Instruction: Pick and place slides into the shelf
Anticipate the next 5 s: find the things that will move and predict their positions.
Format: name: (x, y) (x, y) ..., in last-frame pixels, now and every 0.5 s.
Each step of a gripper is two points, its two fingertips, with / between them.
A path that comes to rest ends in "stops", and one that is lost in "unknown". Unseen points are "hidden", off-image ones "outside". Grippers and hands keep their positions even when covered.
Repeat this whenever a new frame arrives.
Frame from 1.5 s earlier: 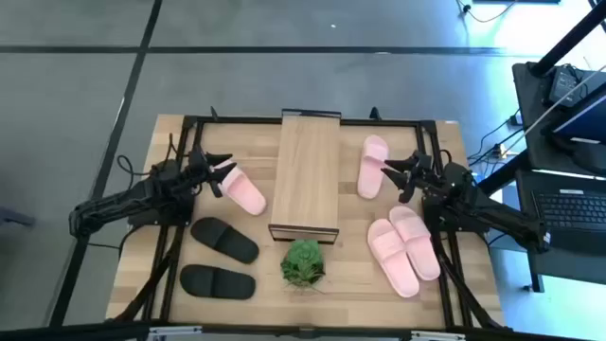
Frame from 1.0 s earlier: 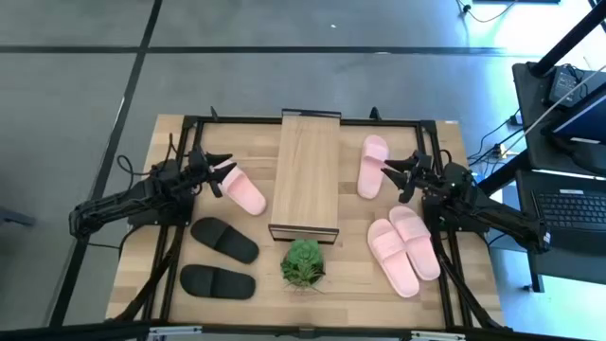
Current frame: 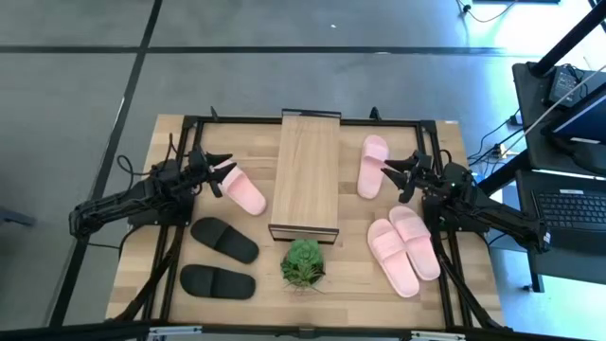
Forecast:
robot's right gripper: (382, 169)/(384, 162) (384, 164)/(387, 157) (386, 158)/(390, 152) (388, 156)/(391, 151) (388, 155)/(392, 150) (388, 154)/(393, 149) (389, 154)/(394, 148) (393, 146)/(400, 140) (378, 163)/(382, 155) (377, 158)/(382, 150) (379, 153)/(381, 151)

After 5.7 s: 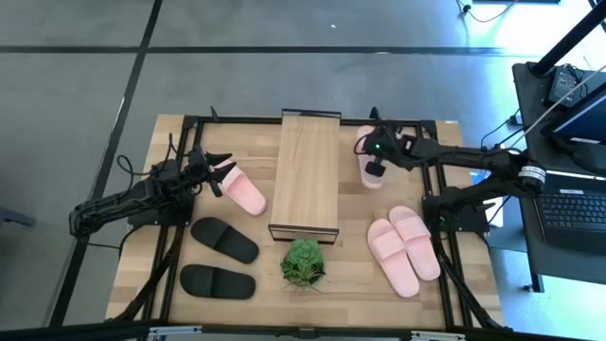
pink slide sandal: (369, 157) (368, 168) (359, 171) (350, 174) (342, 177) (341, 178) stops
robot's right gripper: (373, 143)/(373, 142) (366, 154)/(366, 153) (351, 166)/(351, 166) (343, 172)/(343, 172) (329, 170)/(329, 169) (330, 169)/(329, 167) (336, 170)/(333, 161) (343, 166)/(344, 155) (351, 168)/(357, 164) (358, 186)/(366, 186) (355, 191)/(363, 191)

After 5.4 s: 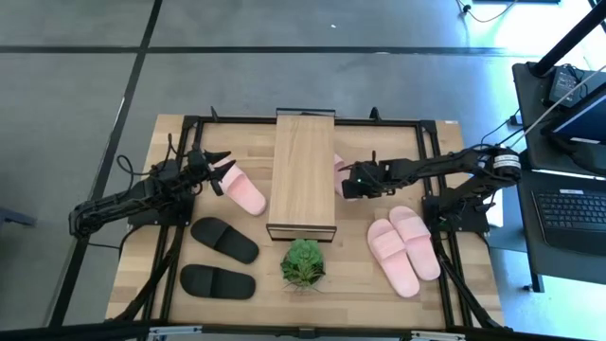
pink slide sandal: (337, 176) (332, 174) (328, 166) (321, 157) (314, 154) hidden hidden hidden (311, 152) stops
robot's right gripper: (354, 193)/(362, 193) (358, 190)/(359, 190) (356, 170)/(357, 170) (351, 153)/(352, 153) (341, 151)/(341, 150) (336, 148)/(338, 147) (336, 149)/(339, 147) (334, 149)/(342, 145) (345, 144)/(354, 140) (353, 135)/(362, 131) (355, 138)/(363, 133)

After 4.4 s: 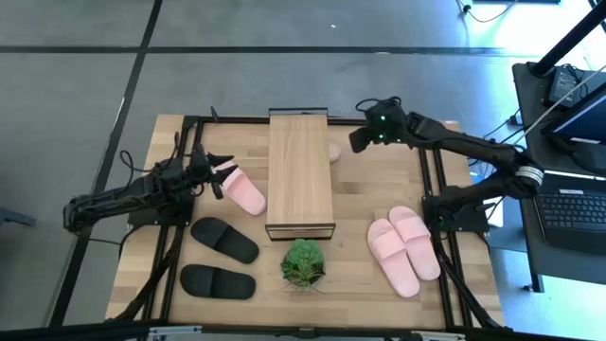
pink slide sandal: (240, 187) (240, 187) (240, 187) (240, 187) (240, 187) (239, 187) (239, 188) (243, 172) (251, 132) (278, 105) (302, 93)
robot's left gripper: (235, 158)/(239, 166) (237, 162)/(240, 171) (239, 149)/(243, 158) (242, 157)/(247, 168) (236, 167)/(242, 177) (234, 172)/(239, 183) (233, 175)/(235, 181) (224, 165)/(224, 166) (234, 118)/(234, 118) (281, 79)/(281, 79) (305, 72)/(305, 72)
robot's right gripper: (352, 134)/(360, 130) (355, 138)/(363, 133) (357, 135)/(366, 129) (357, 134)/(365, 128) (355, 131)/(363, 125) (354, 129)/(362, 123) (353, 129)/(362, 122) (353, 129)/(362, 122) (349, 132)/(357, 126) (338, 120)/(344, 114) (331, 122)/(340, 116)

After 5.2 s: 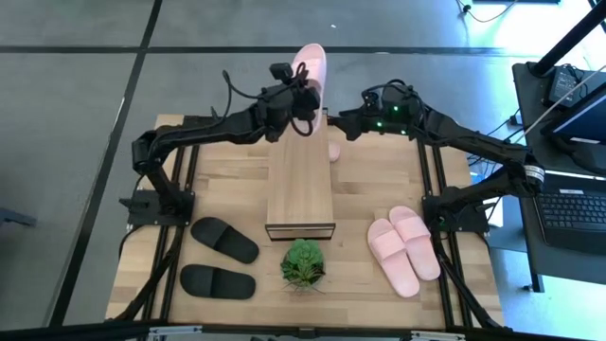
pink slide sandal: (308, 90) (308, 88) (309, 86) (309, 85) (308, 84) (306, 82) (312, 82) (332, 113) (352, 144) (360, 165) (353, 170)
robot's left gripper: (305, 71)/(305, 71) (306, 68)/(306, 68) (306, 67)/(306, 67) (308, 68)/(308, 68) (308, 69)/(310, 72) (305, 82)/(311, 93) (289, 111)/(294, 124) (273, 126)/(276, 137) (260, 125)/(264, 134) (263, 132)/(266, 141) (264, 135)/(267, 143)
robot's right gripper: (329, 120)/(339, 114) (318, 120)/(328, 113) (313, 121)/(321, 117) (315, 121)/(318, 119) (315, 121)/(318, 119) (318, 116)/(321, 114) (328, 115)/(330, 113) (367, 128)/(369, 126) (388, 161)/(390, 160) (387, 176)/(388, 174) (381, 194)/(382, 193)

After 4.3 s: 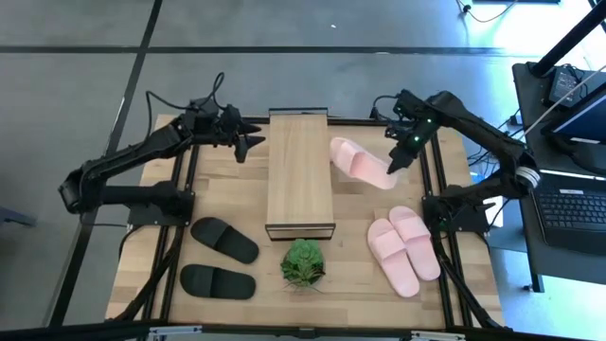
pink slide sandal: (364, 163) (356, 168) (348, 173) (340, 178) (337, 176) (336, 175) (336, 175) (336, 175) (327, 174) (318, 173) (313, 172)
robot's right gripper: (388, 172)/(390, 171) (386, 187)/(387, 185) (367, 188)/(368, 187) (364, 182)/(364, 179) (362, 173)/(363, 167) (365, 173)/(368, 165) (374, 180)/(374, 169) (371, 187)/(372, 176) (352, 183)/(354, 172) (347, 184)/(349, 173) (339, 182)/(341, 171)

